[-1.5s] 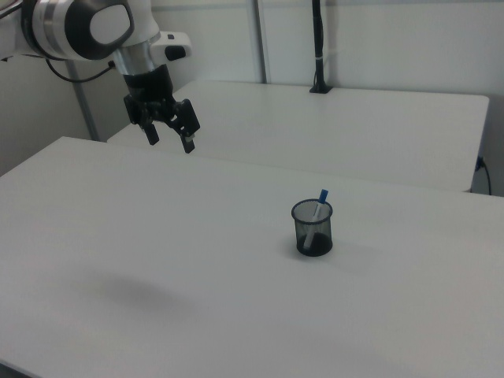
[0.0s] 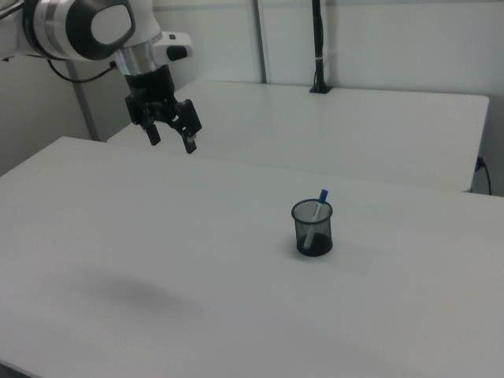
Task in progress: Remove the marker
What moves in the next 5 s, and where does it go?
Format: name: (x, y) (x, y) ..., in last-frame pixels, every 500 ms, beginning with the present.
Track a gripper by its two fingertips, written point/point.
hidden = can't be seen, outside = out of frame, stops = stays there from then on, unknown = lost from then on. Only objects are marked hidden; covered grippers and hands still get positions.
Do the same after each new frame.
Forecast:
blue and white marker: (315, 220) (315, 220) (315, 220) (315, 220) (315, 219) (317, 217) (319, 215) (310, 178) (236, 189) (167, 212) (165, 246)
gripper: (192, 151)/(159, 144) (235, 157)/(198, 155) (291, 155)/(256, 153) (323, 172)/(291, 167) (334, 187)/(302, 181) (332, 200)/(310, 195) (329, 195)/(323, 193) (330, 150)/(324, 149) (248, 140)/(242, 138) (187, 199)/(182, 197) (185, 233)/(180, 231)

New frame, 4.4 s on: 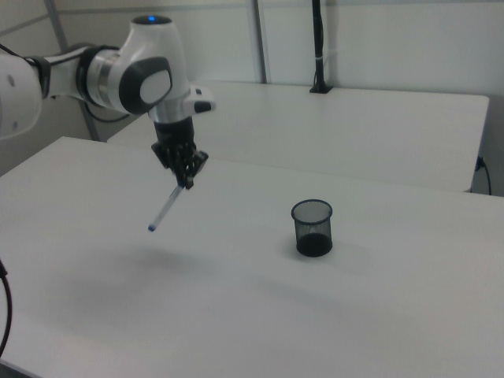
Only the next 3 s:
blue and white marker: (168, 206) (165, 239) (168, 254) (173, 260) stops
gripper: (191, 185)/(185, 183) (185, 230)/(179, 228) (186, 241)/(181, 239) (196, 239)/(172, 231) (194, 205)/(168, 195) (171, 154)/(145, 145) (174, 147)/(148, 135)

